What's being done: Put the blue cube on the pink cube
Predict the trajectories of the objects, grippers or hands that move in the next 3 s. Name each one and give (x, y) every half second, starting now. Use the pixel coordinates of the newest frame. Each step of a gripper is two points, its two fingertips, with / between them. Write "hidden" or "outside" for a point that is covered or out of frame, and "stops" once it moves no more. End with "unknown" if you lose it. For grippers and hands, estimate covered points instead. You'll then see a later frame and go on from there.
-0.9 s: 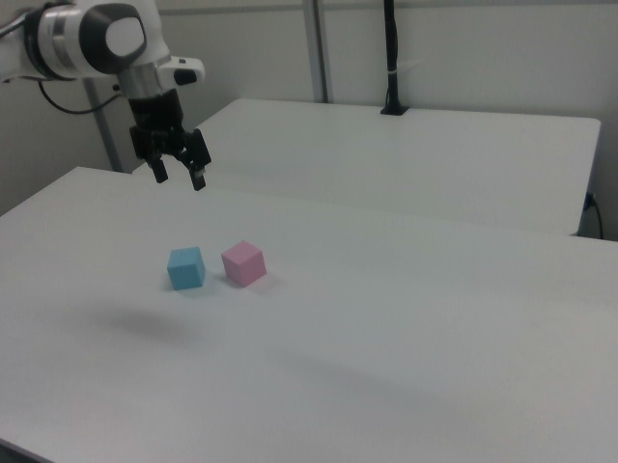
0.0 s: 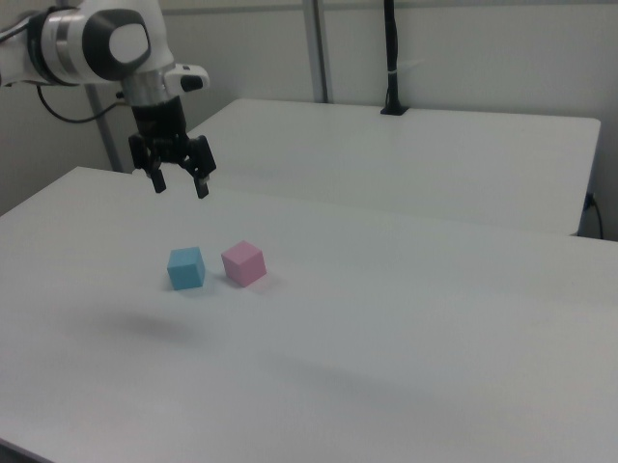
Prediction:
blue cube: (186, 268) (186, 268) (186, 267) (186, 247) (196, 237) (217, 239) (238, 241)
gripper: (204, 196)/(165, 191) (205, 240)/(165, 240) (204, 268)/(167, 269) (197, 261)/(173, 261) (210, 236)/(190, 232) (237, 245)/(220, 238) (245, 246)/(223, 235)

